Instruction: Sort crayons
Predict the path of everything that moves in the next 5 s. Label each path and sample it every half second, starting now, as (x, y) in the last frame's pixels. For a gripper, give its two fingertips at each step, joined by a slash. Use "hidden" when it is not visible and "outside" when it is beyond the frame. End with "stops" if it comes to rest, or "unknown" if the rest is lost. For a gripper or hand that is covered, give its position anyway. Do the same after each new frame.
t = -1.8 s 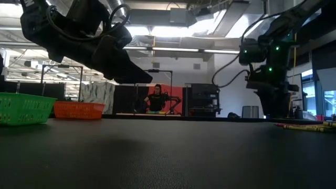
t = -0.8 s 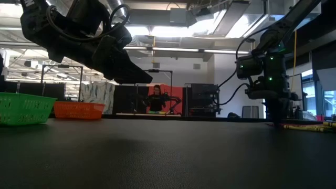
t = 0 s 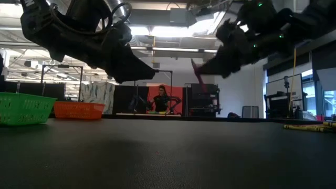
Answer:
red crayon: (199, 76) (176, 58) (166, 44) (158, 46) (128, 52) (13, 22) hidden hidden hidden hidden hidden
left gripper: (159, 71)/(152, 78) (159, 48)/(158, 58) (172, 47)/(170, 57) (166, 49)/(165, 53) (136, 57)/(134, 60) (53, 27)/(51, 32) outside outside outside (86, 55)/(84, 58) (142, 62)/(141, 66)
right gripper: (195, 72)/(196, 69) (173, 53)/(174, 50) (161, 43)/(162, 39) (164, 44)/(167, 38) (181, 49)/(185, 41) (181, 60)/(184, 62) (181, 61)/(184, 62) (180, 61)/(183, 62) (182, 61)/(185, 62) (207, 65)/(209, 67) (261, 85)/(259, 84)

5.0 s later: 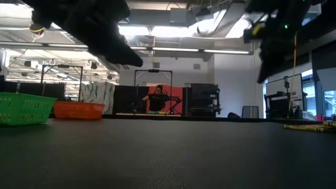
red crayon: (313, 126) (313, 126) (313, 126) (313, 126) (315, 126) (316, 126) (316, 126) (251, 98) (187, 69) (169, 49) (164, 39)
green crayon with yellow wrapper: (308, 128) (308, 128) (308, 128) (304, 129) (295, 130) (287, 131) (278, 132) (271, 134) (264, 135) (255, 136) (246, 138)
left gripper: (142, 61)/(141, 66) (144, 69)/(143, 72) (143, 66)/(142, 70) (143, 66)/(142, 70) (143, 66)/(142, 70) (143, 66)/(142, 70) (143, 66)/(142, 70) (146, 62)/(144, 69) (148, 58)/(147, 67) (166, 60)/(162, 69) (173, 46)/(171, 53)
right gripper: (259, 83)/(258, 81) (287, 118)/(281, 115) (302, 121)/(296, 118) (312, 126)/(306, 124) (316, 127)/(311, 125) (319, 127)/(316, 125) (317, 127)/(314, 125) (250, 98)/(250, 96) (183, 70)/(185, 67) (163, 47)/(164, 44) (159, 39)/(161, 34)

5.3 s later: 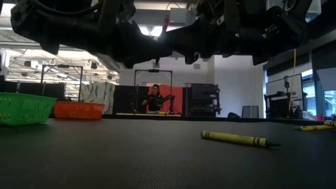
red crayon: (162, 40) (93, 29) hidden hidden hidden hidden hidden hidden hidden hidden hidden
green crayon with yellow wrapper: (241, 139) (233, 141) (230, 141) (227, 142) (225, 142) (225, 142) (225, 142) (225, 142) (225, 142) (229, 142) (182, 106)
left gripper: (172, 50)/(171, 54) (96, 36)/(93, 40) outside outside outside outside (25, 11)/(16, 15) (98, 36)/(90, 37) (181, 86)/(178, 93) (213, 143)/(209, 139) (171, 106)/(167, 104)
right gripper: (157, 42)/(161, 35) (173, 47)/(185, 37) (173, 54)/(186, 49) (173, 60)/(187, 59) (173, 60)/(187, 59) (174, 62)/(187, 60) (191, 70)/(197, 73) (214, 63)/(219, 68) (215, 59)/(219, 65) stops

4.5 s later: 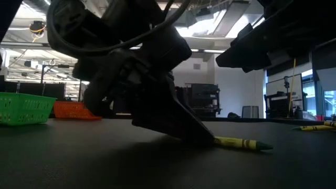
green crayon with yellow wrapper: (229, 142) (182, 106) (135, 70) (87, 34) (86, 47) (86, 69) (86, 88) hidden hidden hidden hidden
left gripper: (213, 143)/(209, 139) (171, 106)/(167, 104) (128, 70)/(125, 70) (86, 33)/(82, 35) (89, 53)/(87, 54) (88, 72)/(86, 73) (88, 88)/(85, 89) (104, 82)/(102, 84) (124, 72)/(123, 74) (145, 61)/(143, 65) (143, 75)/(141, 77)
right gripper: (216, 59)/(220, 66) (217, 60)/(221, 66) (218, 60)/(222, 66) (219, 60)/(223, 66) (222, 89)/(212, 89) (219, 121)/(209, 115) (208, 127)/(201, 119) (214, 116)/(209, 110) (225, 103)/(221, 99) (236, 90)/(234, 88) (290, 117)/(286, 114)

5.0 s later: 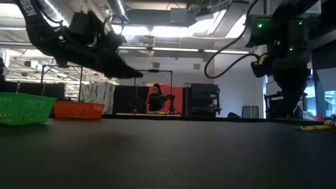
green crayon with yellow wrapper: (313, 128) (315, 128) (316, 127) (308, 123) (261, 104) (215, 85) (178, 69) (176, 70) (167, 72) (128, 83) (90, 94)
left gripper: (143, 75)/(141, 77) (152, 73)/(148, 71) (158, 70)/(154, 67) (157, 64)/(155, 67) (165, 66)/(163, 69) (174, 67)/(171, 72) (181, 68)/(178, 73) (180, 69)/(178, 73) (172, 72)/(171, 75) (133, 84)/(131, 86) (94, 96)/(92, 97)
right gripper: (290, 117)/(286, 114) (305, 122)/(300, 121) (316, 127)/(312, 126) (306, 123)/(303, 122) (259, 101)/(257, 99) (212, 79)/(212, 77) (175, 62)/(175, 60) (177, 64)/(179, 64) (181, 68)/(183, 71) (190, 81)/(192, 83) (198, 94)/(201, 95)

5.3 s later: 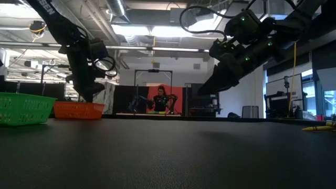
yellow crayon: (323, 128) (323, 128) (323, 128) (323, 128) (323, 128) (323, 128) (323, 128) (303, 110) (240, 104) (210, 86) (192, 71)
left gripper: (91, 104)/(88, 104) (92, 104)/(87, 104) (127, 83)/(124, 85) (151, 74)/(148, 77) (161, 74)/(159, 76) (162, 78)/(161, 81) (162, 78)/(161, 81) (162, 77)/(161, 81) (163, 74)/(161, 78) (165, 71)/(162, 76) (169, 60)/(167, 66)
right gripper: (197, 93)/(200, 94) (197, 93)/(200, 94) (220, 93)/(219, 92) (272, 104)/(270, 102) (301, 117)/(298, 115) (314, 133)/(311, 129) (314, 132)/(312, 130) (288, 113)/(286, 110) (230, 98)/(228, 95) (203, 74)/(203, 72) (188, 59)/(188, 56)

